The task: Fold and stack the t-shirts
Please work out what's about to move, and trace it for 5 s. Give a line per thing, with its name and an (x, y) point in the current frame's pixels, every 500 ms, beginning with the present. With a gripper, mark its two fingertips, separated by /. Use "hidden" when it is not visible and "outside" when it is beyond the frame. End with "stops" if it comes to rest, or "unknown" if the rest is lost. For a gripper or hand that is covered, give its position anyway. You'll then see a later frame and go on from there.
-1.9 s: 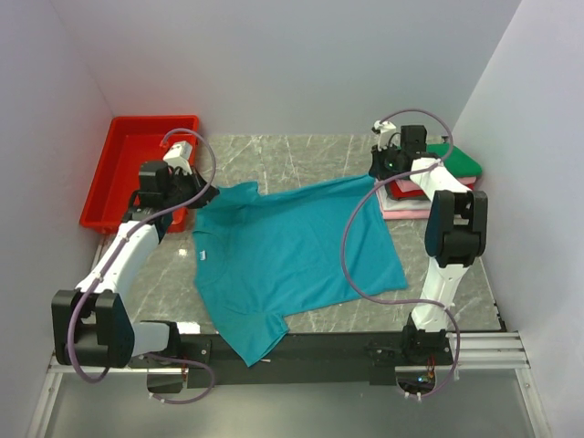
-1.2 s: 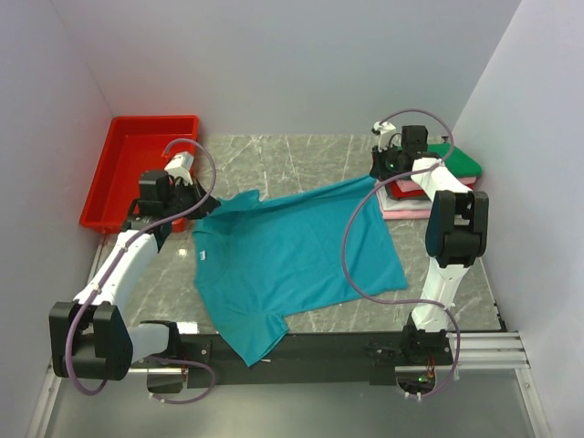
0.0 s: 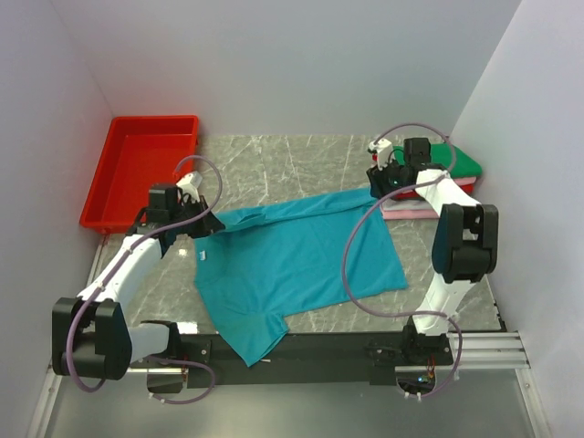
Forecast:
robot's left gripper: (224, 227)/(224, 227) (226, 235)/(226, 235) (230, 249)/(247, 247) (236, 224)/(249, 223) (232, 220)/(246, 220) (211, 203)/(236, 201) (234, 256)/(250, 247) (249, 362)/(271, 355) (244, 370)/(257, 363) (247, 362)/(256, 356) (254, 343)/(254, 343)
robot's right gripper: (371, 194)/(382, 185) (368, 194)/(379, 184) (366, 199)/(376, 188) (369, 184)/(376, 179) (370, 194)/(373, 192) (378, 212)/(378, 212) (358, 258)/(359, 238) (345, 287)/(341, 263) (349, 272)/(351, 247) (352, 269)/(355, 245) (392, 273)/(393, 252)

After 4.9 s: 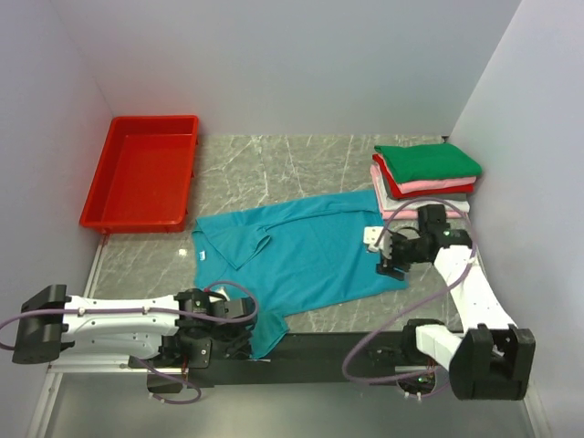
teal t-shirt: (290, 263) (292, 260) (292, 258) (293, 252) (295, 246) (296, 243) stops
robot's left gripper: (252, 351)/(252, 351) (250, 321)/(250, 321) (249, 319)/(249, 319) (245, 293)/(245, 293) (232, 266)/(232, 266) (230, 239)/(230, 239) (235, 230)/(235, 230) (238, 223)/(238, 223) (210, 226)/(235, 215) (210, 284)/(229, 268) (239, 202)/(255, 203)
robot's right gripper: (377, 272)/(378, 249) (407, 287)/(403, 269) (401, 289)/(399, 283) (400, 263)/(400, 263) (396, 250)/(396, 250) (390, 240)/(390, 240) (387, 239)/(390, 232) (383, 230)/(391, 217) (374, 253)/(378, 235) (358, 273)/(356, 253) (328, 244)/(328, 222)

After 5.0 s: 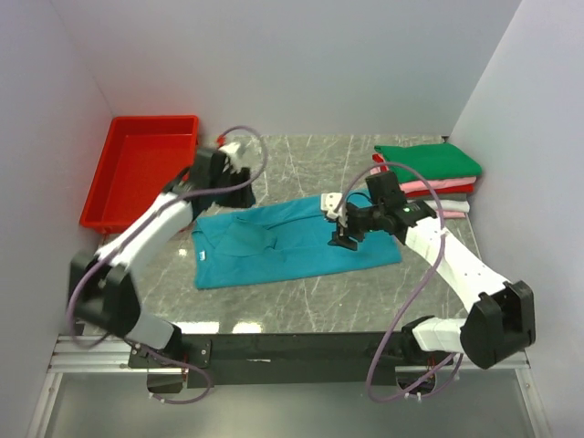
teal t-shirt: (297, 241) (297, 241) (295, 238) (292, 230) (289, 219) (287, 207) (286, 215) (287, 241) (287, 262) stops
robot's left gripper: (239, 201)/(255, 203) (237, 219)/(246, 230) (235, 211)/(243, 223) (240, 202)/(244, 208) (242, 159)/(258, 174) (185, 115)/(217, 117) (181, 191)/(208, 186) (174, 218)/(201, 211) (186, 236)/(209, 224) (190, 238)/(212, 226) (192, 238)/(213, 226)
robot's right gripper: (328, 244)/(329, 222) (350, 235)/(354, 215) (353, 238)/(357, 217) (353, 241)/(356, 221) (330, 270)/(329, 249) (327, 257)/(330, 243) (314, 270)/(314, 270) (280, 299)/(279, 276) (282, 189)/(301, 185) (275, 190)/(286, 192) (277, 200)/(277, 200)

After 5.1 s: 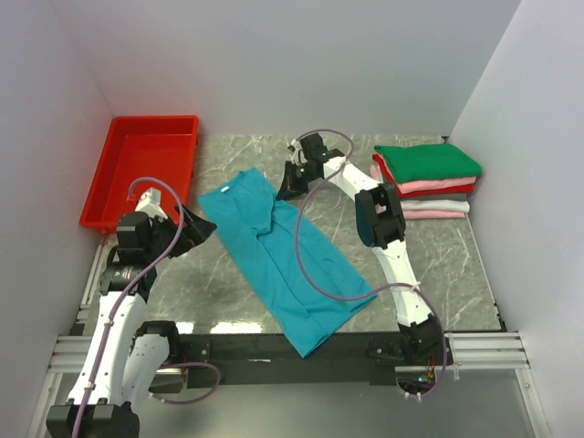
teal t-shirt: (287, 262) (297, 244) (303, 234) (305, 232) (304, 231) (303, 230) (299, 217) (295, 201) (294, 194) (294, 190) (292, 189)
robot's left gripper: (192, 238)/(214, 226) (208, 239)/(227, 228) (272, 254)/(283, 282) (291, 305)/(289, 323) (294, 310)/(294, 314) (291, 311)/(291, 311) (285, 296)/(285, 296) (269, 221)/(269, 221) (268, 190)/(268, 190) (251, 165)/(269, 185) (284, 204)/(291, 234)
robot's right gripper: (278, 198)/(278, 198) (318, 171)/(323, 174) (333, 198)/(346, 181) (358, 285)/(353, 260) (362, 292)/(355, 267) (357, 303)/(347, 287) (347, 287)/(347, 287) (327, 211)/(327, 211) (321, 185)/(322, 185) (318, 181)/(328, 164) (343, 229)/(340, 206)

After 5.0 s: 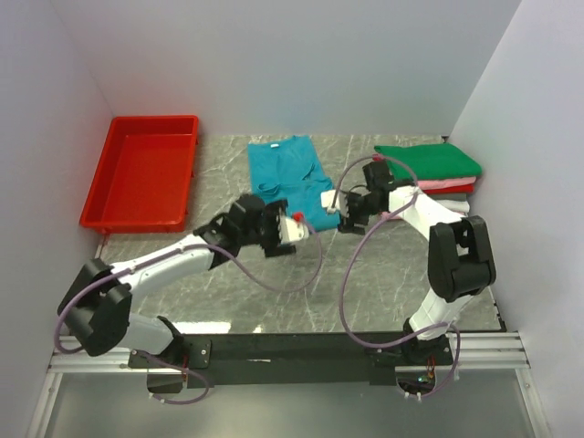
teal t-shirt: (292, 189) (292, 189) (300, 210) (309, 237) (305, 238) (298, 224) (291, 209) (290, 201) (289, 194) (295, 217) (302, 242)
robot's left gripper: (283, 213)/(289, 242) (268, 224)/(274, 246) (268, 229)/(268, 229) (290, 291)/(290, 291) (291, 325)/(291, 325) (267, 234)/(267, 234) (256, 204)/(256, 204) (260, 176)/(260, 176) (259, 173)/(259, 173) (278, 198)/(278, 198) (275, 290)/(275, 290)
robot's right gripper: (341, 232)/(339, 210) (335, 233)/(332, 212) (329, 217)/(329, 216) (357, 278)/(357, 278) (366, 299)/(366, 299) (333, 218)/(333, 218) (316, 184)/(316, 184) (314, 165)/(314, 165) (315, 169)/(315, 169) (332, 197)/(332, 197) (355, 281)/(355, 281)

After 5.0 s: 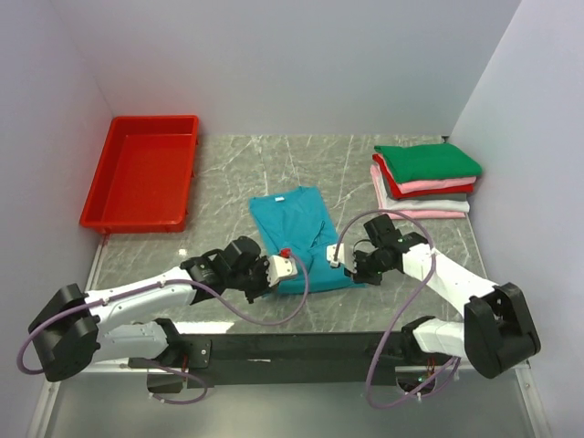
teal t-shirt: (302, 242) (298, 250) (291, 267) (286, 278) (287, 259) (296, 283) (302, 287) (304, 286) (306, 276) (306, 250) (306, 225)
robot's left gripper: (275, 290)/(275, 290) (298, 291)/(298, 291) (287, 329)/(287, 329) (298, 327)/(298, 327) (281, 273)/(281, 273) (288, 348)/(305, 351) (246, 303)/(268, 289) (243, 282)/(258, 267) (245, 255)/(250, 250) (247, 200)/(258, 193) (261, 198)/(272, 196)
robot's right gripper: (355, 281)/(355, 281) (360, 276)/(360, 276) (358, 283)/(358, 283) (359, 282)/(359, 282) (357, 251)/(357, 251) (374, 302)/(370, 282) (346, 253)/(348, 232) (300, 235)/(313, 228) (299, 230)/(299, 230) (324, 175)/(333, 175) (327, 197)/(339, 192)

